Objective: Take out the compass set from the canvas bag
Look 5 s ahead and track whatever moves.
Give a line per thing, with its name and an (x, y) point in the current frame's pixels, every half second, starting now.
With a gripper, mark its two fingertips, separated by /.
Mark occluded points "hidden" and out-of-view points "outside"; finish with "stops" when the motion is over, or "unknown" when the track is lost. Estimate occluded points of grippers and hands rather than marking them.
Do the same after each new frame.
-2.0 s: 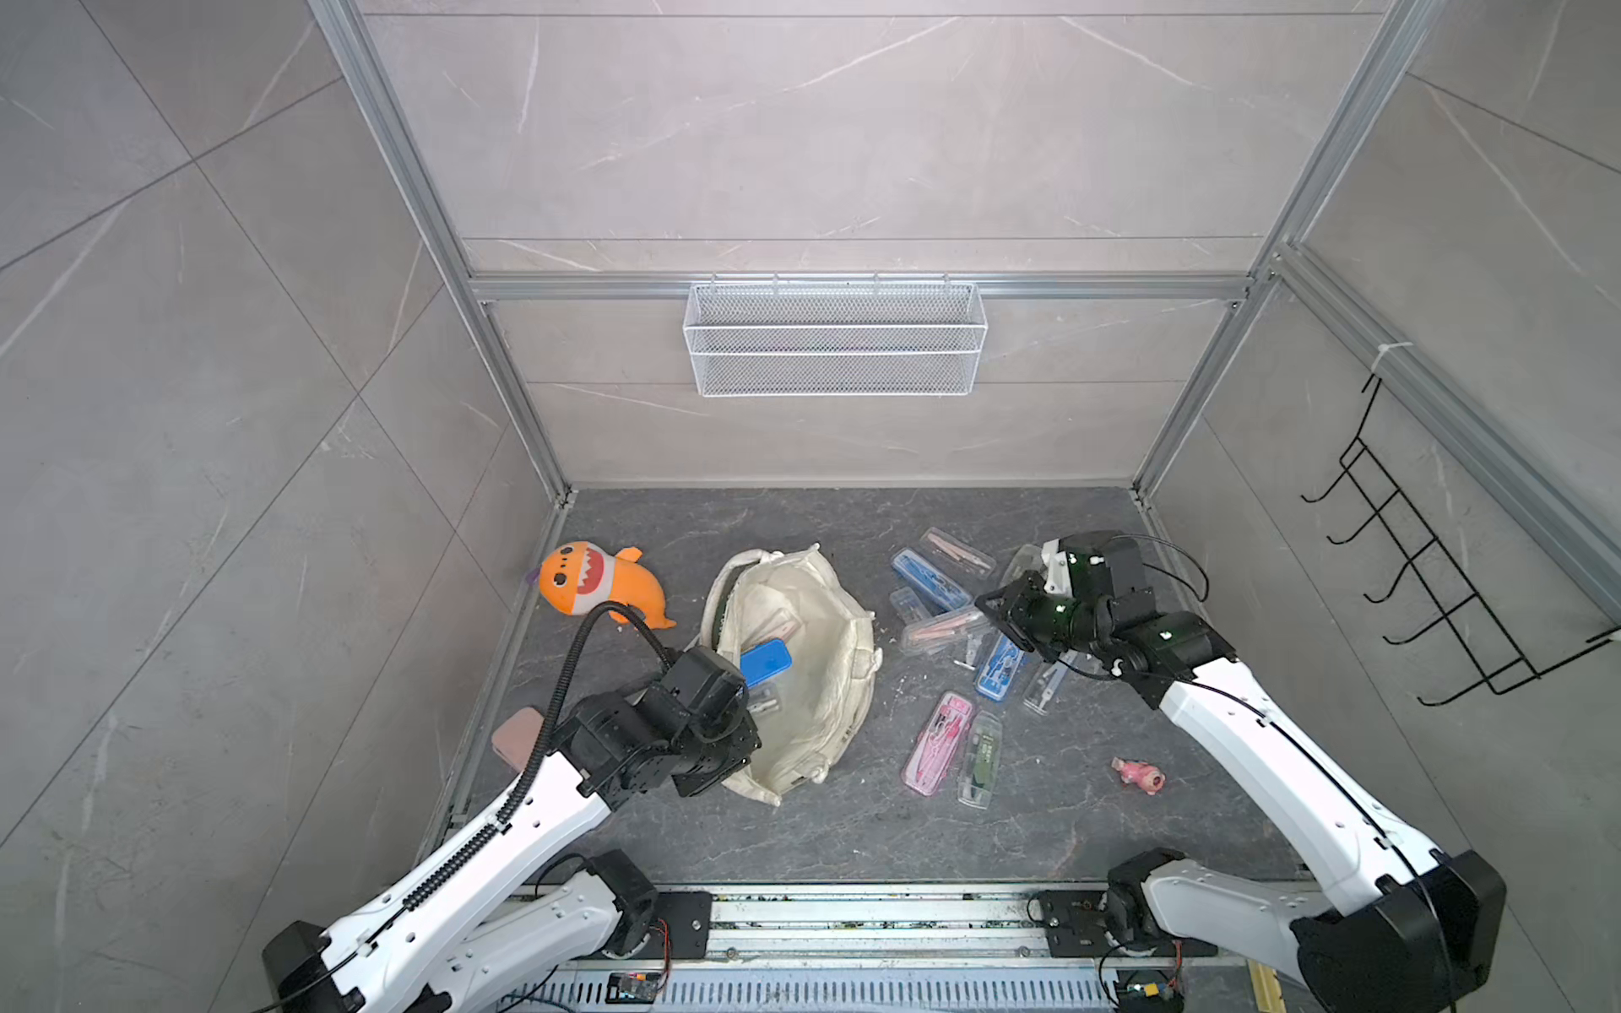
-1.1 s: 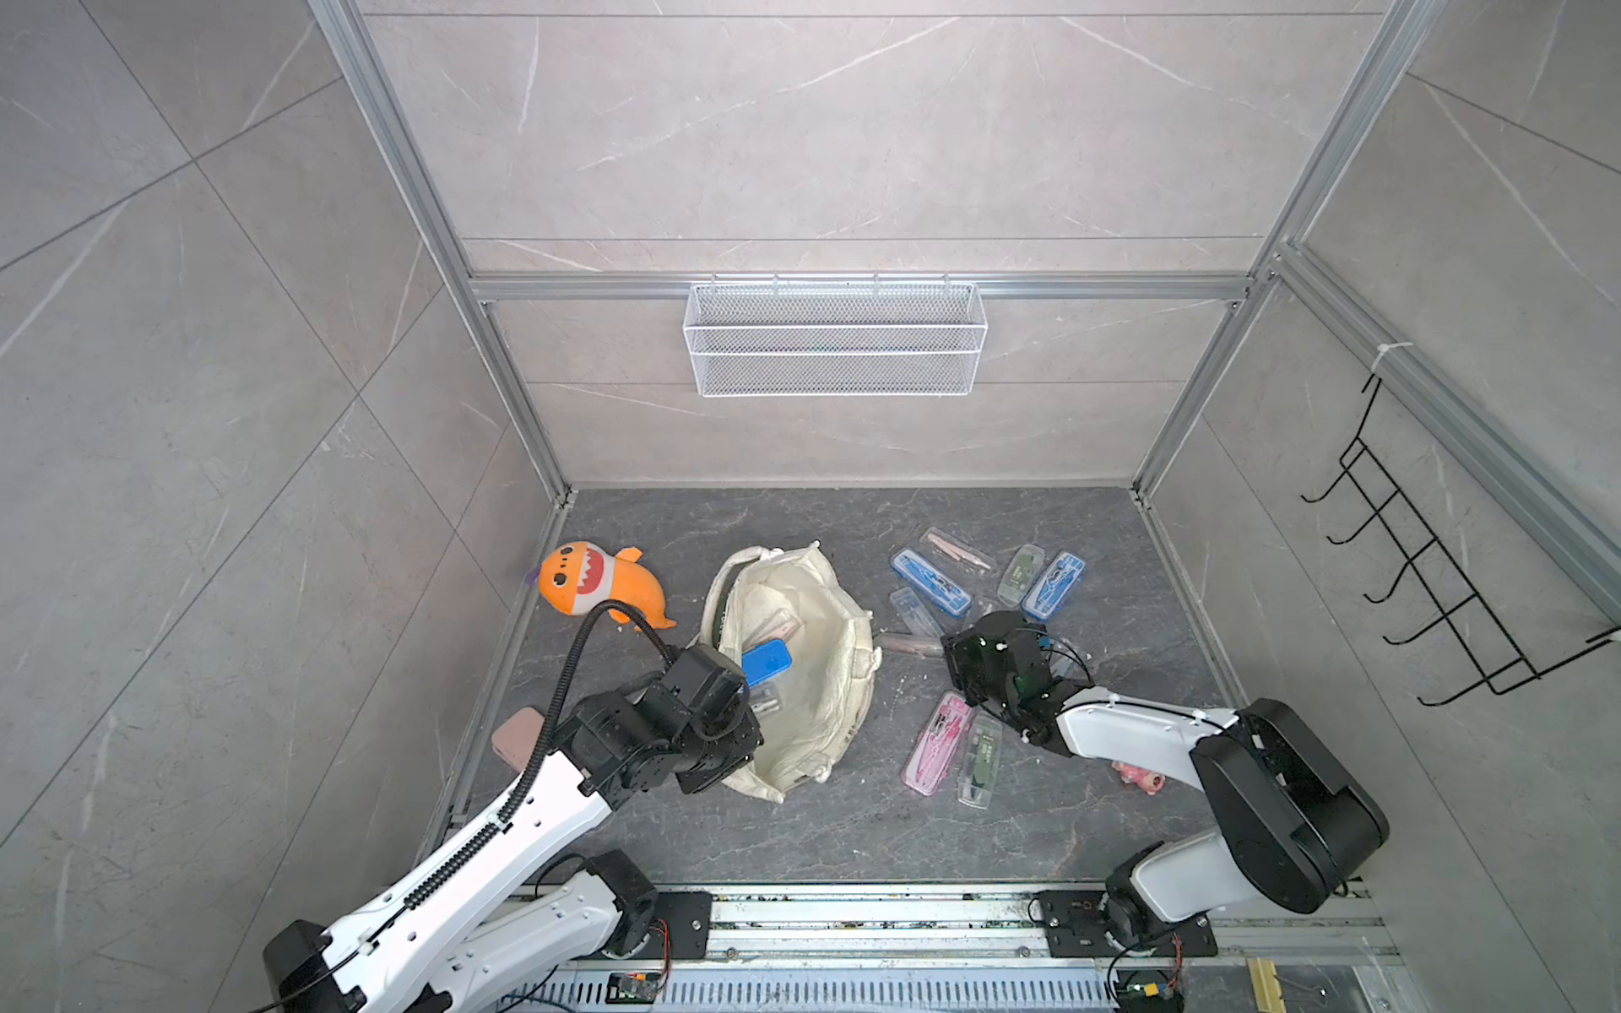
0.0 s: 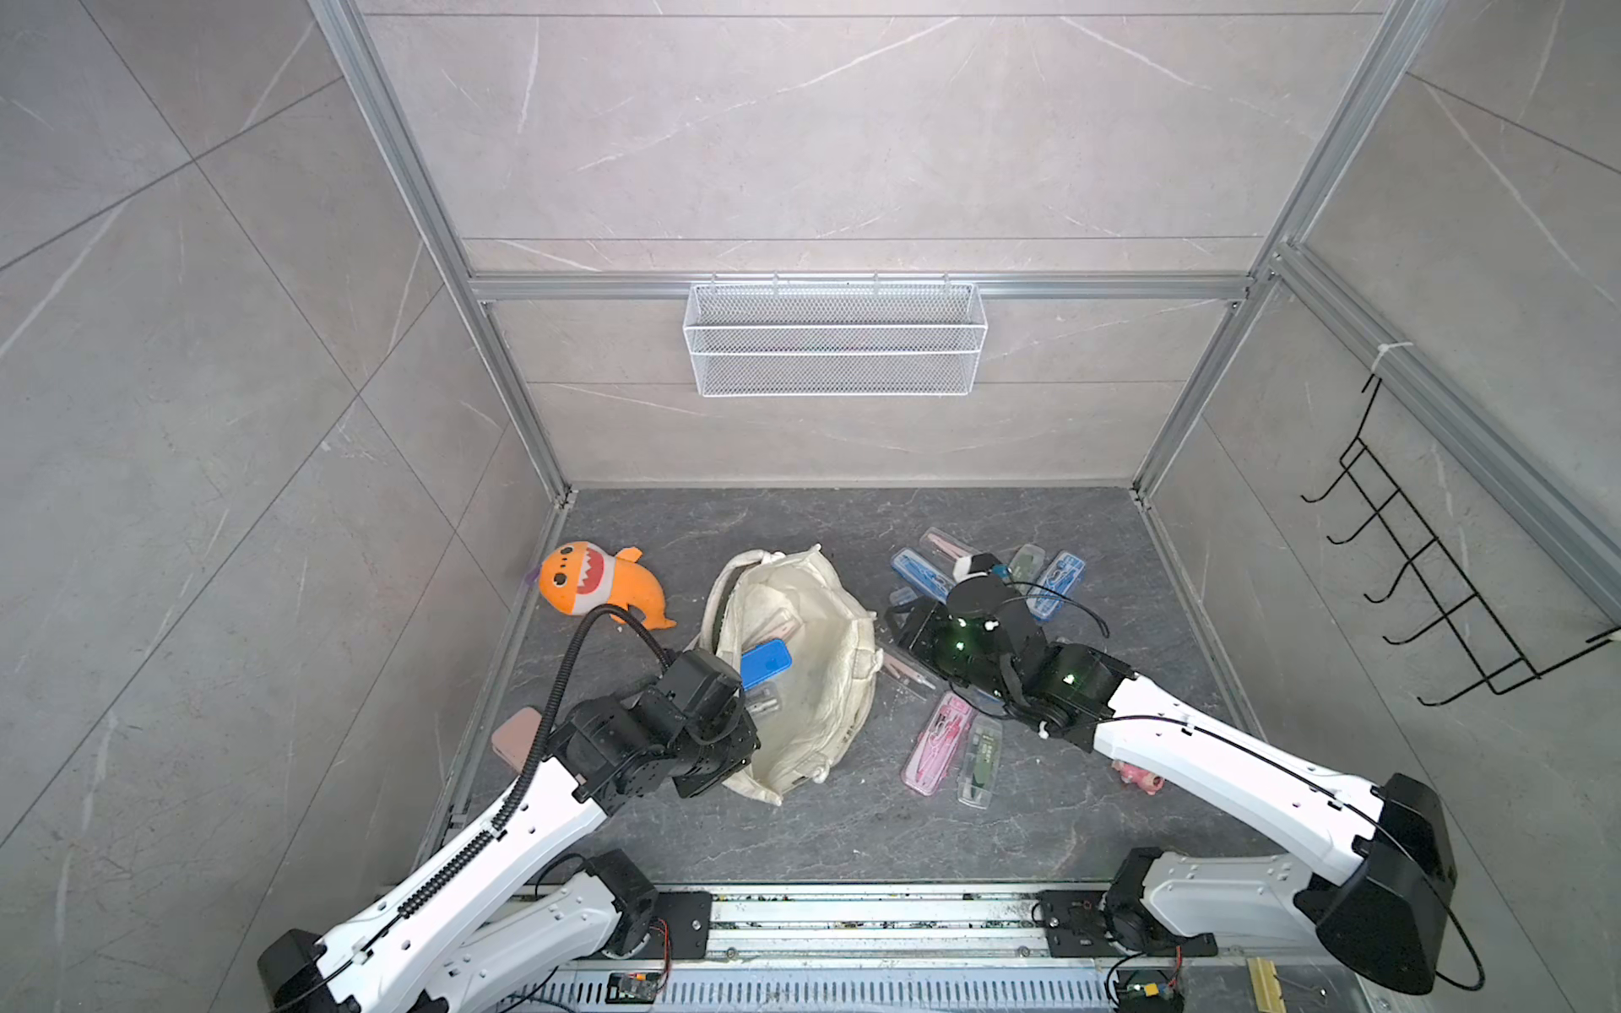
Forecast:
clear case with silver compass: (747, 704) (747, 707) (747, 712) hidden hidden hidden hidden hidden hidden (755, 714) (785, 697)
robot's right gripper: (887, 614)/(908, 629) (777, 665)/(807, 661) (758, 688)/(796, 677) (747, 700)/(786, 697) (743, 707)/(781, 712) (740, 711)/(768, 719) (734, 703)/(755, 709) (725, 708)/(744, 713) (719, 708)/(731, 711) (737, 708)/(746, 710) (805, 684)/(814, 686)

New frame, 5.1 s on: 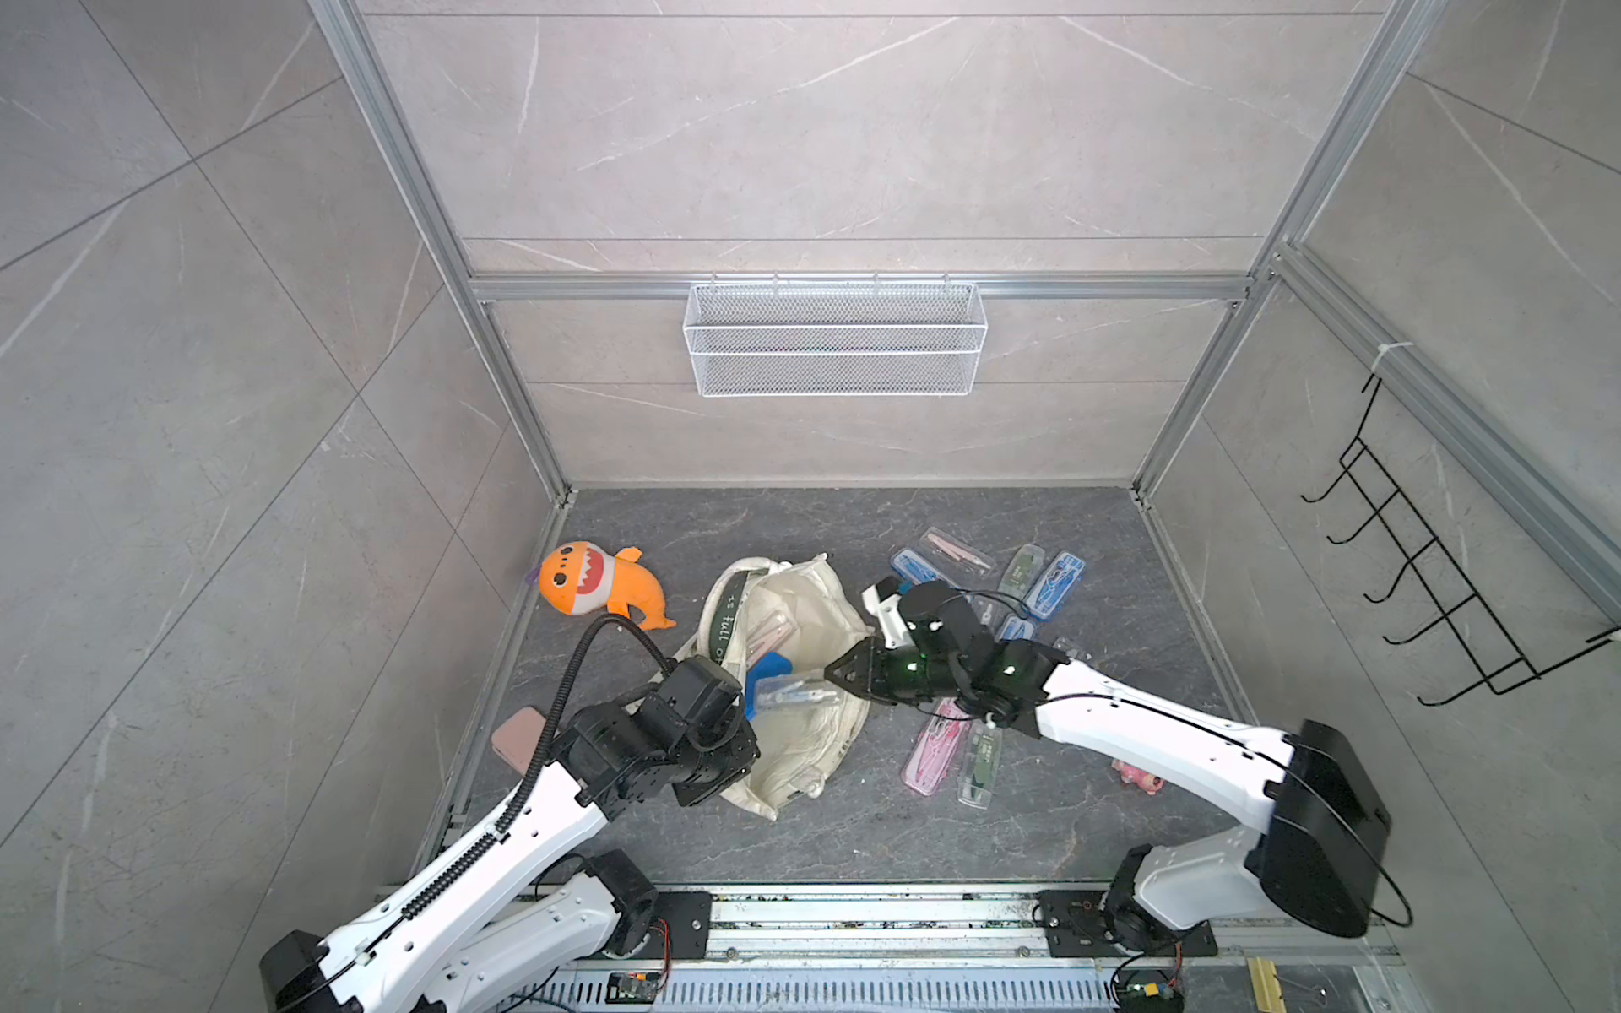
cream canvas bag: (783, 681) (789, 672) (792, 661) (786, 650) (780, 646) (778, 648) (779, 654) (782, 673) stops
clear case with silver compass: (795, 691) (879, 655) (926, 626) (933, 594) (938, 586) (908, 602) (893, 618) (883, 626) stops
robot's left gripper: (750, 760)/(753, 758) (743, 740)/(745, 739) (738, 732)/(740, 730) (743, 719)/(745, 717) (728, 709)/(730, 707) (729, 716)/(731, 715) (733, 723)/(735, 721) (736, 747)/(738, 745) (741, 753)/(742, 751) stops
robot's right gripper: (826, 674)/(835, 676) (943, 625)/(951, 629) (972, 607)/(978, 614) (979, 569)/(984, 576) (974, 576)/(979, 583) (921, 593)/(926, 601) (911, 618)/(923, 634) (906, 610)/(926, 624) (791, 719)/(813, 719) (758, 686)/(782, 701) (758, 678)/(783, 702)

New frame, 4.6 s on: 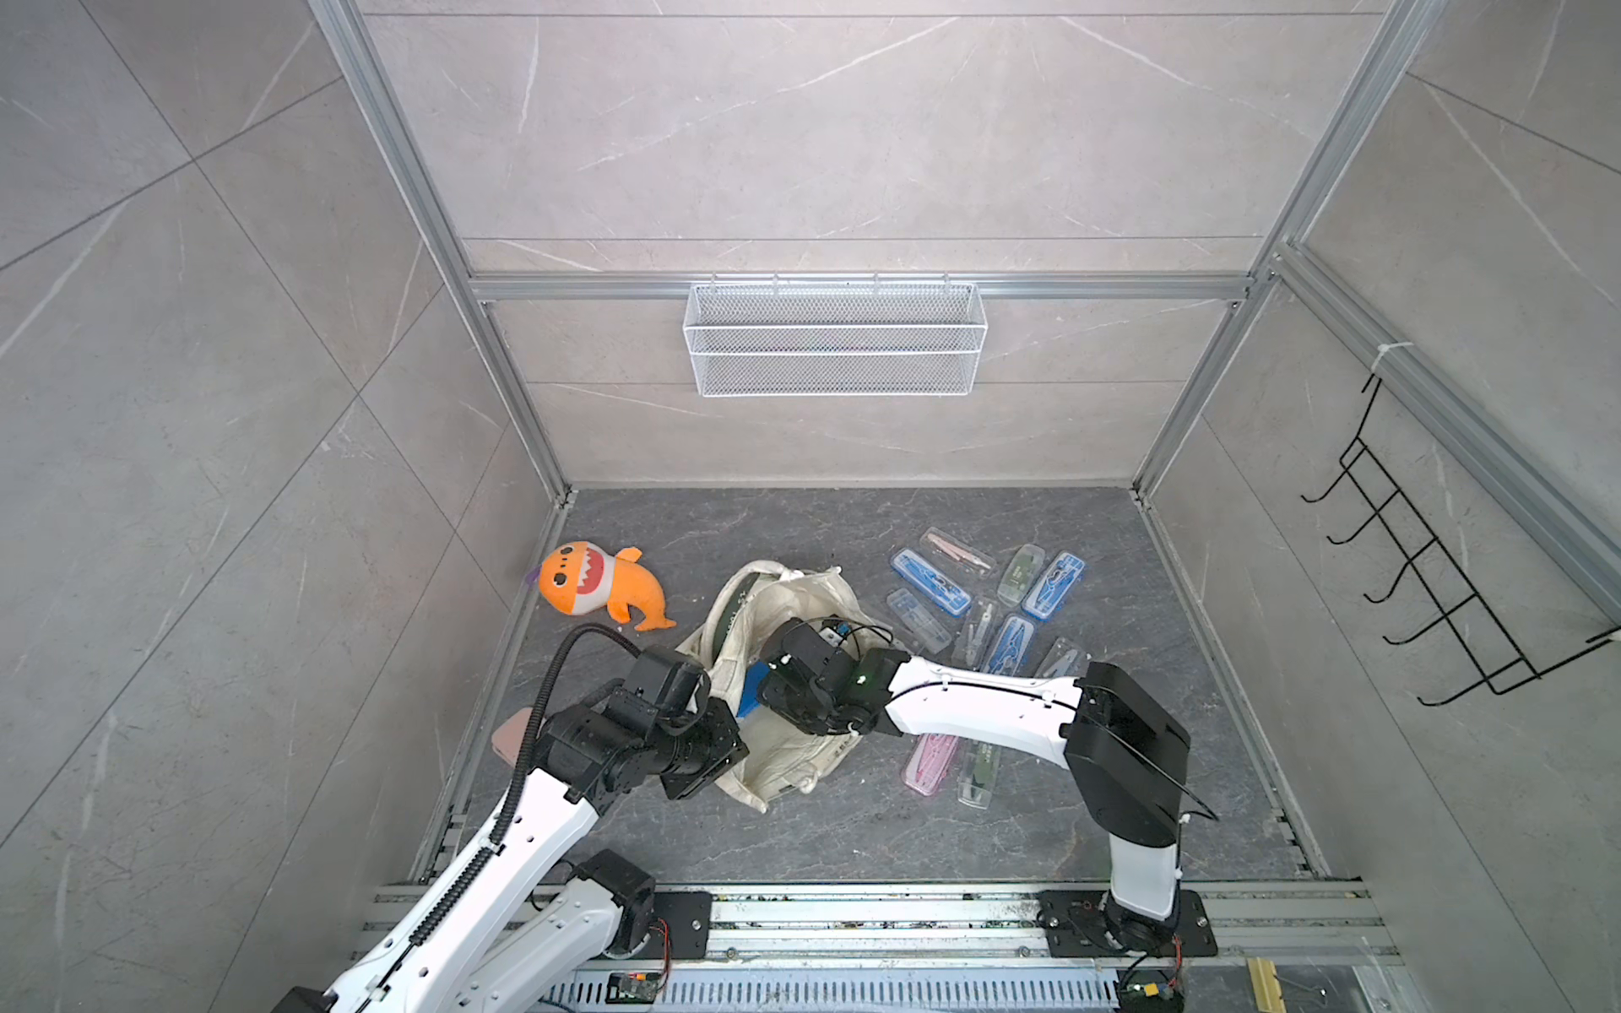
cream canvas bag: (780, 684) (780, 684) (784, 685) (785, 686) (783, 684) (781, 684) (780, 684) (779, 675) (778, 665) (762, 643) (758, 643)
solid blue case: (760, 684) (762, 684) (766, 679) hidden hidden hidden (770, 658) (803, 663) (844, 668) (892, 686) (876, 726)
clear case with pink compass: (767, 638) hidden hidden hidden hidden hidden hidden hidden hidden (737, 633) (732, 636)
robot's left gripper: (745, 753)/(747, 751) (749, 757)/(751, 756) (752, 760)/(754, 758) (753, 761)/(755, 759) (753, 760)/(755, 759) (754, 761)/(755, 759) (754, 762)/(756, 760) (755, 758)/(757, 756) (752, 746)/(754, 745) (717, 705)/(718, 703) (716, 702)/(718, 700)
robot's right gripper: (760, 686)/(785, 703) (754, 675)/(779, 701) (746, 667)/(762, 685) (734, 654)/(755, 678) (727, 663)/(747, 683) (740, 664)/(751, 672) (756, 669)/(764, 674) (782, 667)/(790, 672) (844, 667)/(852, 671) (911, 676)/(918, 680) (892, 737)/(900, 740)

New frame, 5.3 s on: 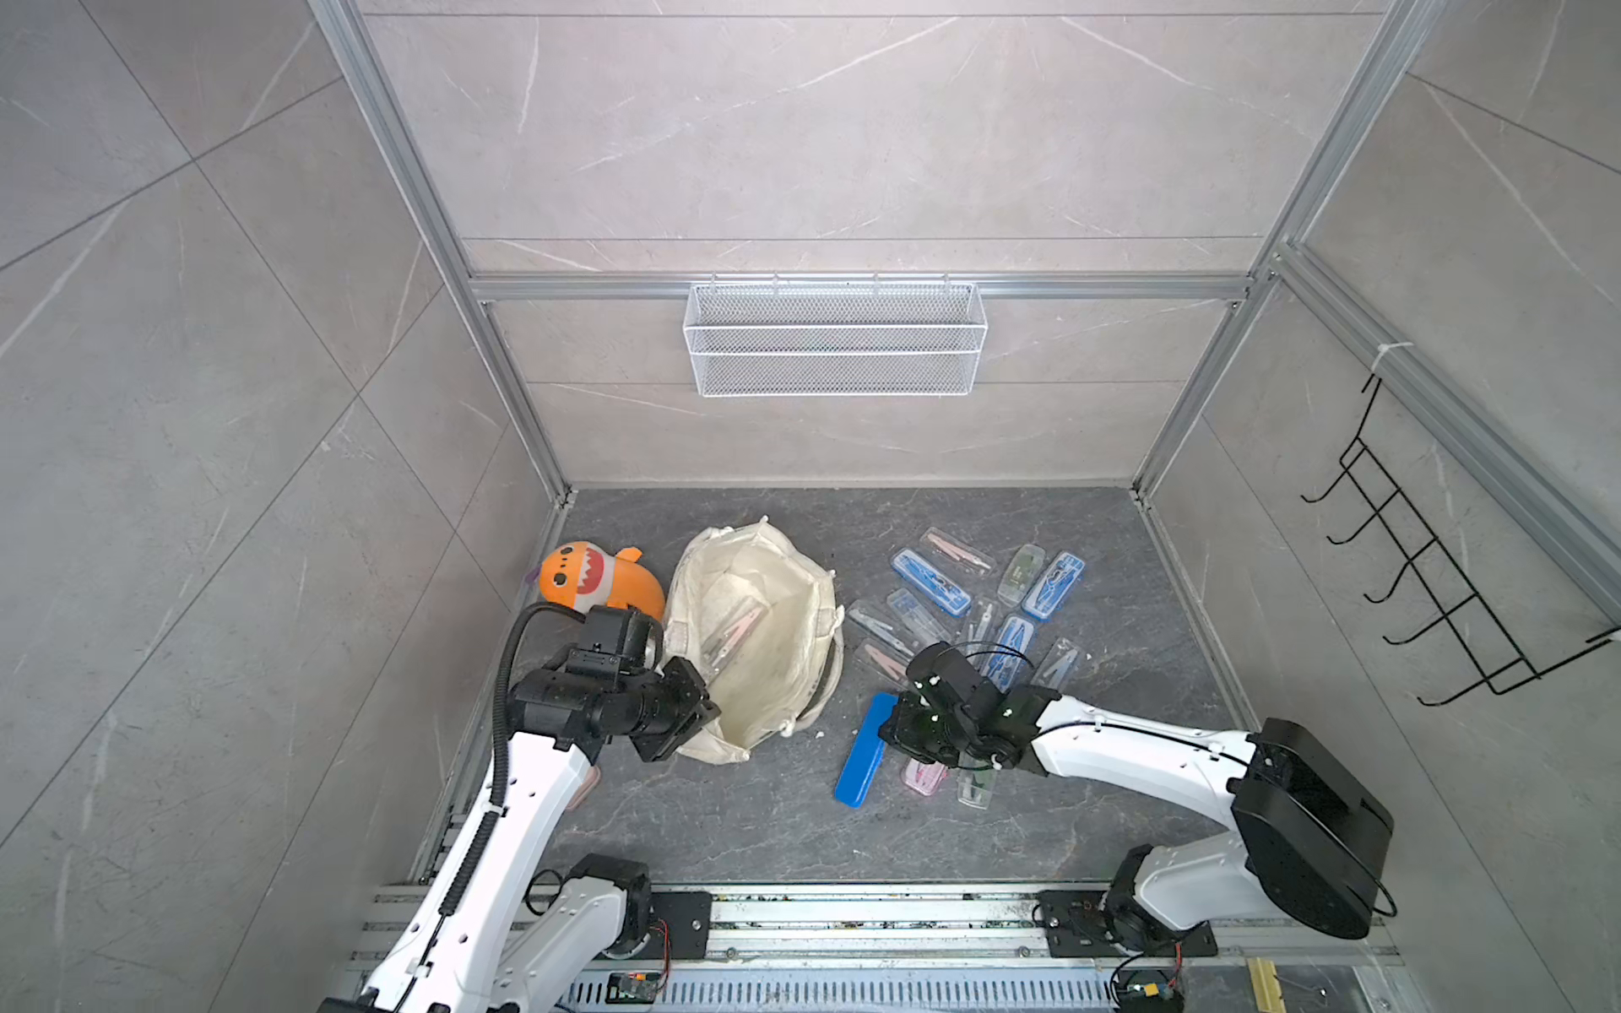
cream canvas bag: (755, 643) (762, 657) (769, 670) (772, 687) (770, 696) (770, 689) stops
clear case with pink compass: (729, 638) (738, 643) (747, 648) (755, 648) hidden hidden hidden hidden hidden hidden (778, 662)
robot's left gripper: (716, 713)/(718, 711) (721, 721)/(722, 719) (737, 750)/(739, 748) (751, 773)/(753, 771) (745, 775)/(747, 774) (745, 774)/(747, 772) (750, 771)/(752, 770) (750, 770)/(752, 769) (740, 763)/(742, 762) (731, 763)/(733, 762) (735, 751)/(737, 750)
robot's right gripper: (880, 733)/(889, 737) (910, 762)/(915, 766) (905, 722)/(929, 736) (799, 705)/(821, 710) (722, 674)/(745, 689) (716, 660)/(740, 682) (712, 639)/(732, 659) (699, 632)/(716, 649) (710, 639)/(729, 655) (745, 650)/(764, 665) (749, 653)/(770, 666)

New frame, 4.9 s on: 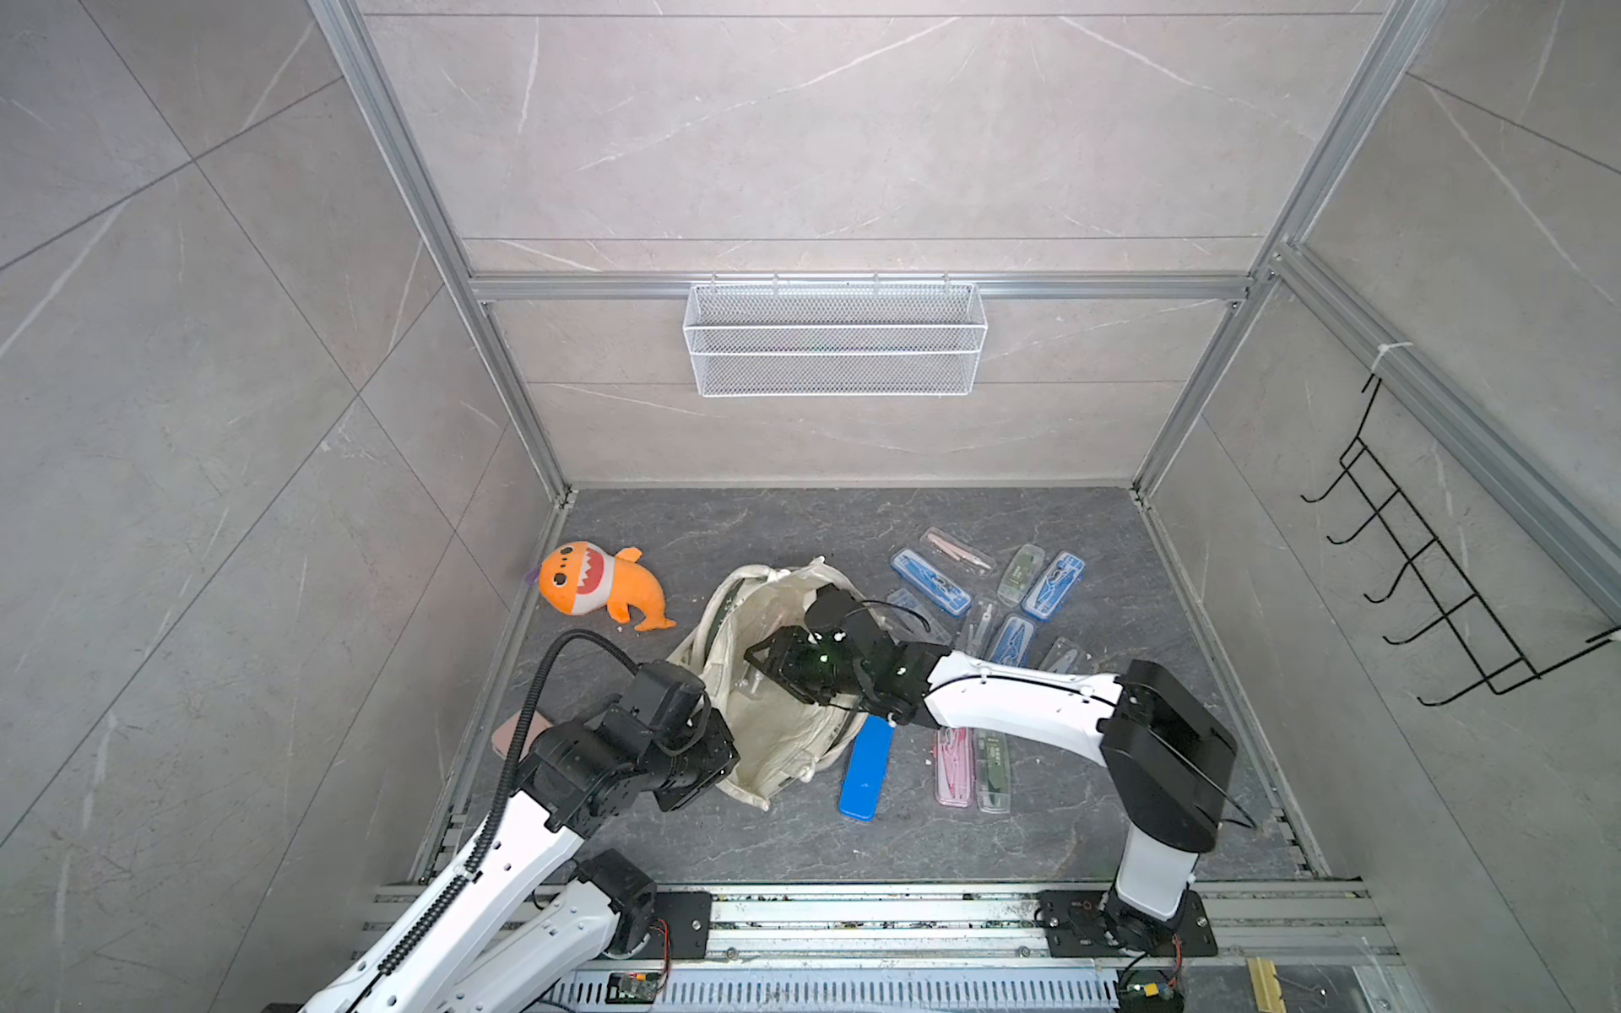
cream canvas bag: (770, 681) (770, 661) (767, 643) (767, 641) (767, 641) (770, 662) (772, 661) (771, 636) (770, 610) (768, 603) (767, 595)
clear case with pink compass: (762, 658) (842, 676) (904, 743) (912, 776) stops
robot's left gripper: (734, 756)/(736, 755) (731, 731)/(733, 729) (735, 714)/(737, 712) (741, 716)/(743, 714) (743, 719)/(745, 717) (736, 743)/(737, 741) (727, 765)/(729, 764) (704, 792)/(706, 790) (725, 719)/(727, 717) (758, 682)/(760, 680) (765, 655)/(767, 653)
robot's right gripper: (747, 656)/(766, 670) (810, 659)/(833, 668) (893, 767)/(921, 773) (900, 793)/(930, 797) (900, 759)/(939, 765) (863, 674)/(906, 682) (832, 692)/(836, 693) (840, 756)/(842, 755) (805, 599)/(807, 600) (768, 531)/(770, 531) (783, 544)/(785, 545)

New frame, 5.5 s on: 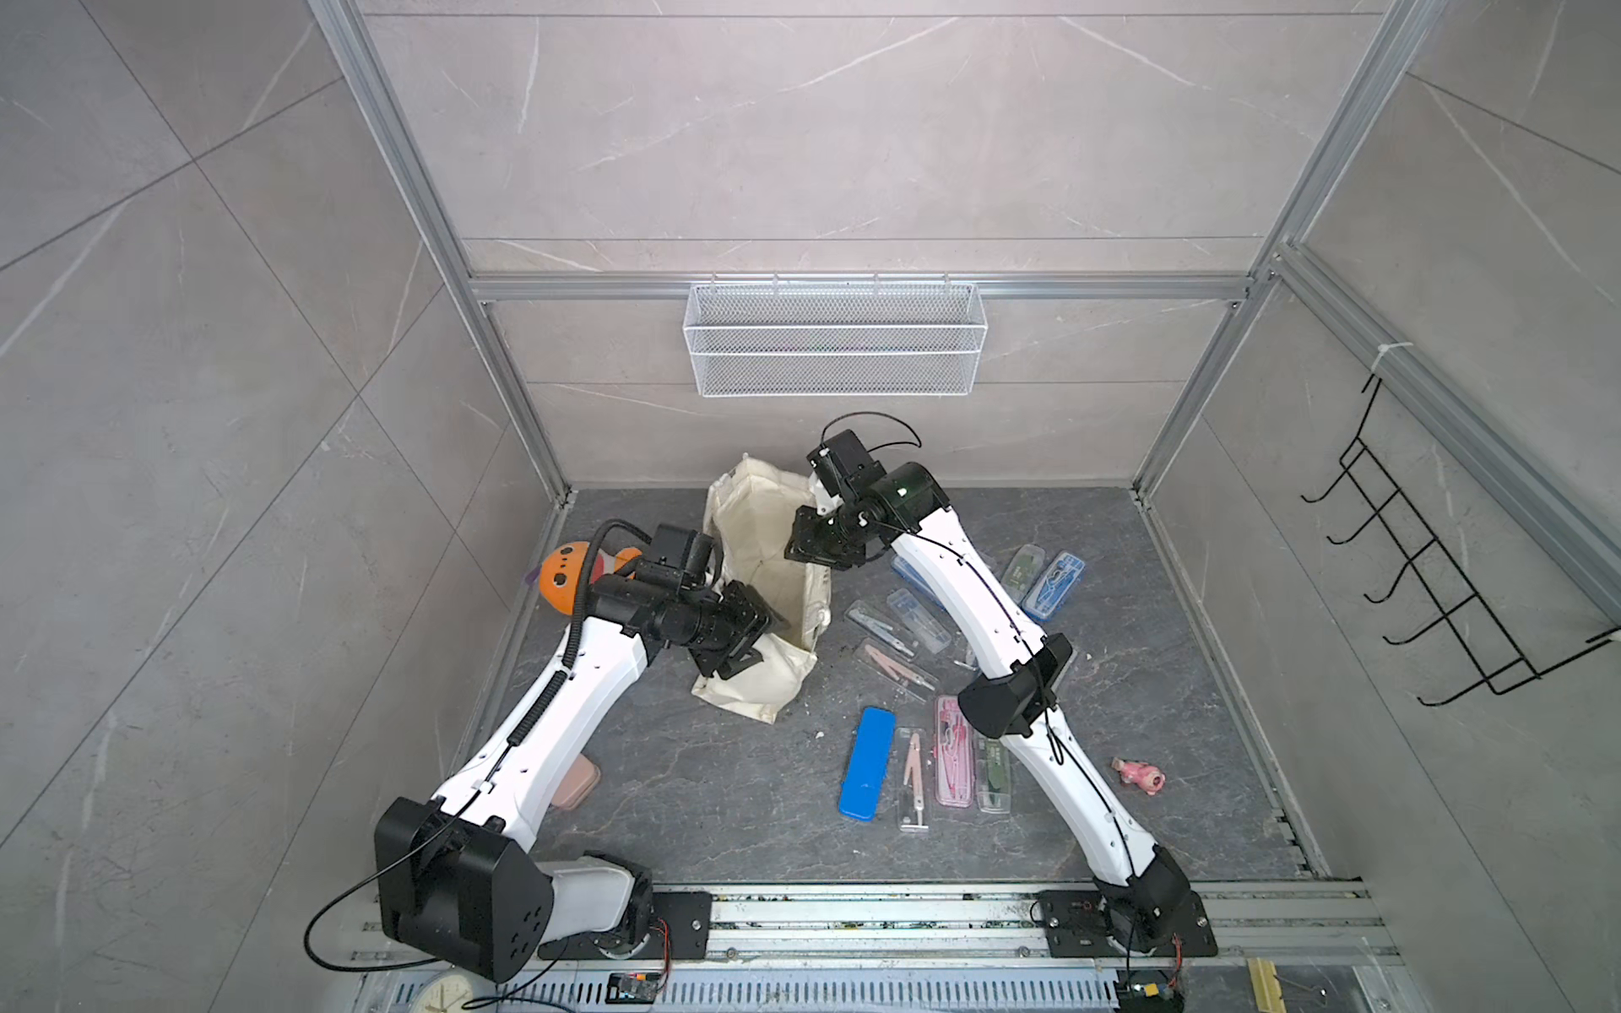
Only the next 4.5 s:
robot's left gripper: (762, 654)/(787, 624) (684, 643)/(742, 597) (584, 585)/(664, 559) (564, 615)/(646, 594) (572, 635)/(651, 614) (558, 676)/(633, 654) (553, 715)/(618, 687) (581, 671)/(642, 651) (597, 645)/(658, 631) (596, 645)/(657, 631)
robot's right gripper: (785, 555)/(808, 560) (797, 516)/(845, 523) (886, 466)/(943, 463) (1003, 469)/(1067, 472) (1085, 586)/(1158, 600) (1042, 597)/(1117, 610) (1081, 640)/(1151, 658) (1053, 632)/(1115, 645) (1025, 624)/(1084, 626) (1024, 624)/(1083, 626)

